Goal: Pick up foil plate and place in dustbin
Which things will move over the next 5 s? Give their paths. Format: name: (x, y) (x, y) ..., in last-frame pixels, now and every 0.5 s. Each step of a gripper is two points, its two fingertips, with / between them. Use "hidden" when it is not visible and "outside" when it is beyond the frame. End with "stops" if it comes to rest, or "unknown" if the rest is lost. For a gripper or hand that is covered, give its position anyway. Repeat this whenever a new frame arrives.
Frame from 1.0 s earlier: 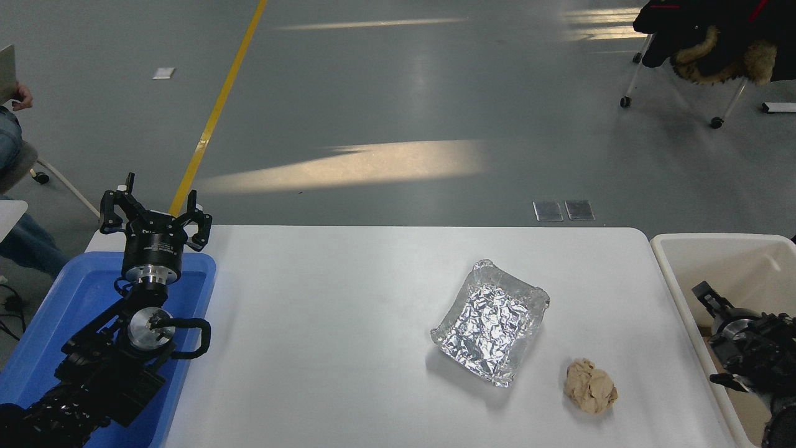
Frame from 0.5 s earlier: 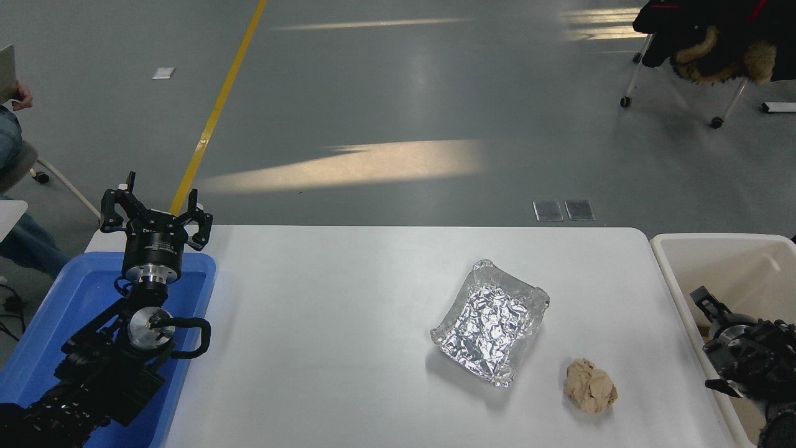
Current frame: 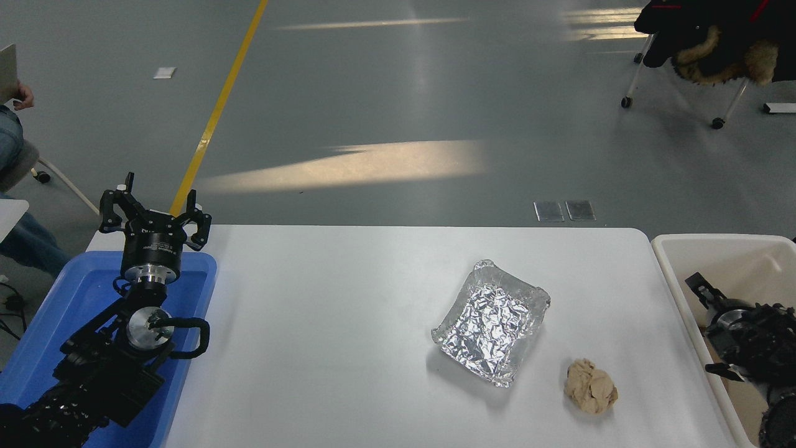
aluminium foil tray: (490, 322) (490, 322) (490, 322) (490, 322) (490, 322) (490, 322) (490, 322) (490, 322) (490, 318) (492, 290) (492, 233)
right gripper: (689, 280)/(706, 368) (652, 241)/(714, 304) (578, 221)/(643, 246) (540, 193)/(623, 216) (534, 203)/(618, 224) (538, 282)/(597, 311) (526, 316)/(575, 349) (509, 334)/(545, 363) (507, 343)/(512, 346) (515, 315)/(519, 319) (527, 254)/(532, 258)

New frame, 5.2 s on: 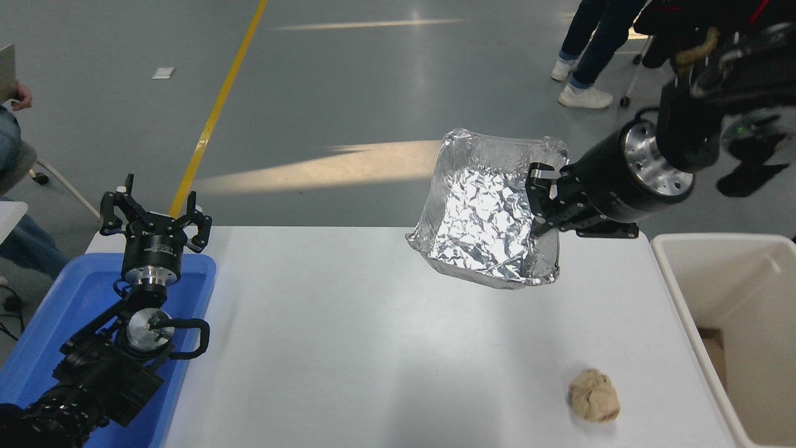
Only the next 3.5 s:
aluminium foil tray: (491, 209) (534, 205) (647, 230) (735, 297) (755, 339) hidden hidden hidden
right gripper: (532, 229)/(537, 233) (578, 224)/(583, 228) (674, 254)/(678, 258) (754, 320)/(759, 324) outside (776, 304)/(795, 350) (661, 259)/(710, 299) (575, 231)/(644, 263)

